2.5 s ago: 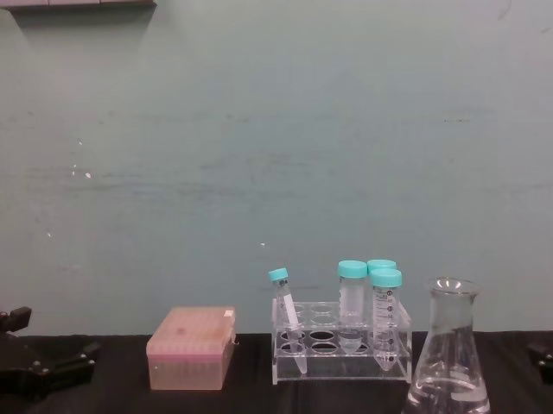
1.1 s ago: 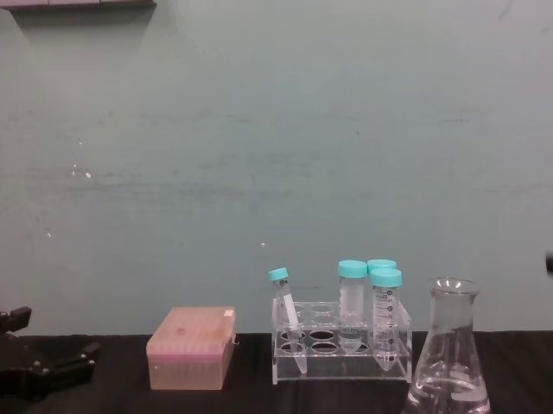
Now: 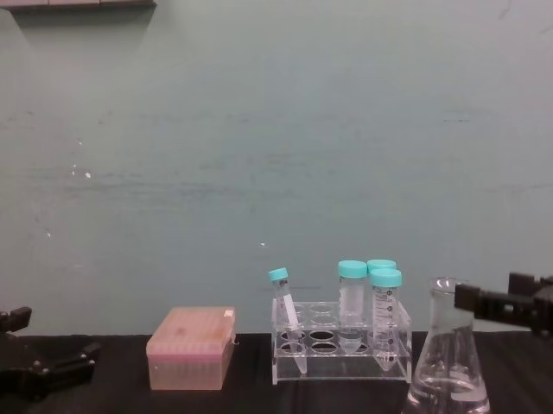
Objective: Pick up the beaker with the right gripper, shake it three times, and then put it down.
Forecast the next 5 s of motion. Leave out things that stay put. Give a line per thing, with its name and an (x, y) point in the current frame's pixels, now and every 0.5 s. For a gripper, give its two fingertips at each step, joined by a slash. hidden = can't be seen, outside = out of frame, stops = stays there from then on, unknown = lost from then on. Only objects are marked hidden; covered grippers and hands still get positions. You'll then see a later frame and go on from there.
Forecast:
clear glass conical flask with liquid: (448, 360) (448, 360) (448, 360) (448, 360) (448, 360) (448, 360) (452, 358) (457, 355) (456, 340) (453, 323) (486, 302)
robot's right gripper: (457, 312)/(508, 298) (445, 343)/(497, 326) (415, 339)/(467, 322) (411, 329)/(464, 313) (405, 333)/(457, 316) (407, 333)/(459, 317) (417, 330)/(447, 320) (423, 327)/(447, 319) (431, 248)/(456, 242) (442, 260)/(462, 273) (481, 258)/(495, 284)

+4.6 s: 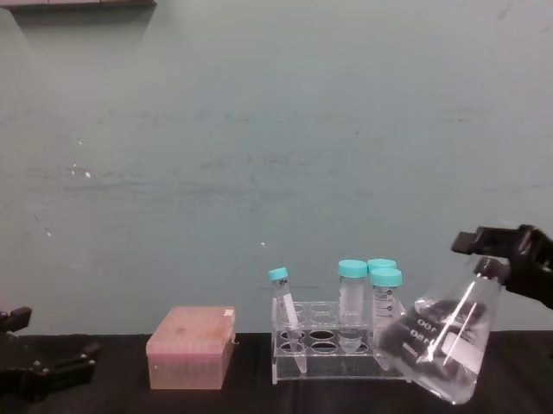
clear glass conical flask with liquid: (452, 319) (494, 298) (536, 276) (542, 290) (524, 327) (507, 341) (504, 344) (504, 343) (487, 336) (471, 325) (505, 314)
robot's right gripper: (453, 258)/(471, 277) (482, 262)/(497, 286) (508, 269)/(530, 247) (515, 264)/(531, 232) (491, 283)/(514, 267) (472, 296)/(496, 287) (470, 302)/(494, 293) (470, 300)/(494, 291) (470, 298)/(494, 290) (466, 257)/(482, 278) (469, 257)/(481, 282)

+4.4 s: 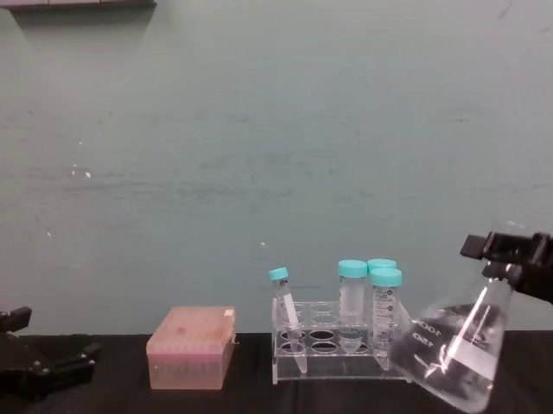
clear glass conical flask with liquid: (464, 328) (498, 316) (532, 305) (551, 289) (537, 304) (509, 322) (499, 330) (477, 336) (471, 334) (479, 329) (523, 307)
robot's right gripper: (464, 263)/(482, 279) (470, 253)/(481, 280) (487, 288)/(509, 274) (514, 283)/(531, 254) (498, 280)/(519, 257) (471, 278)/(494, 272) (463, 289)/(486, 283) (461, 291)/(484, 286) (450, 244)/(462, 268) (450, 251)/(463, 276) (484, 279)/(503, 255)

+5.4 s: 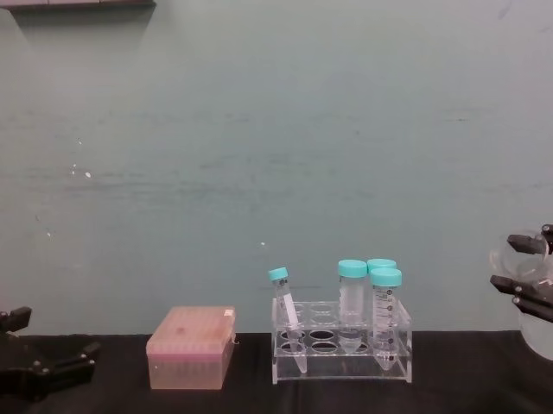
clear glass conical flask with liquid: (547, 295) (512, 322) (507, 326) (503, 329) (503, 329) (503, 329) (503, 329) (500, 327) (472, 331) (459, 337) (456, 346)
robot's right gripper: (498, 293)/(511, 260) (478, 285)/(497, 267) (467, 287)/(488, 277) (467, 286)/(488, 276) (467, 286)/(488, 276) (467, 286)/(488, 276) (467, 286)/(488, 276) (468, 280)/(489, 272) (439, 279)/(460, 271) (428, 293)/(448, 285) (430, 314)/(450, 306)

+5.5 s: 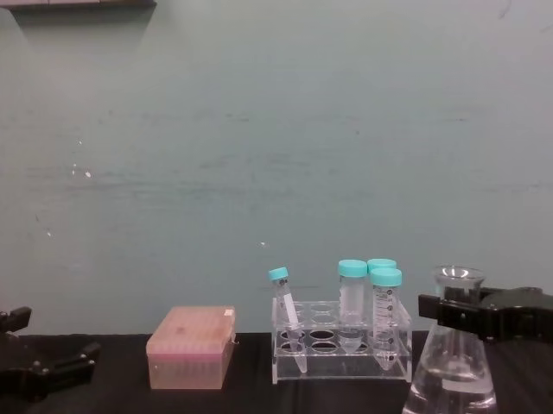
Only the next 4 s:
robot's right gripper: (423, 319)/(443, 311) (416, 323)/(435, 315) (415, 326)/(435, 317) (415, 327)/(435, 319) (406, 330)/(443, 315) (414, 322)/(457, 304) (474, 209)/(519, 204) outside outside

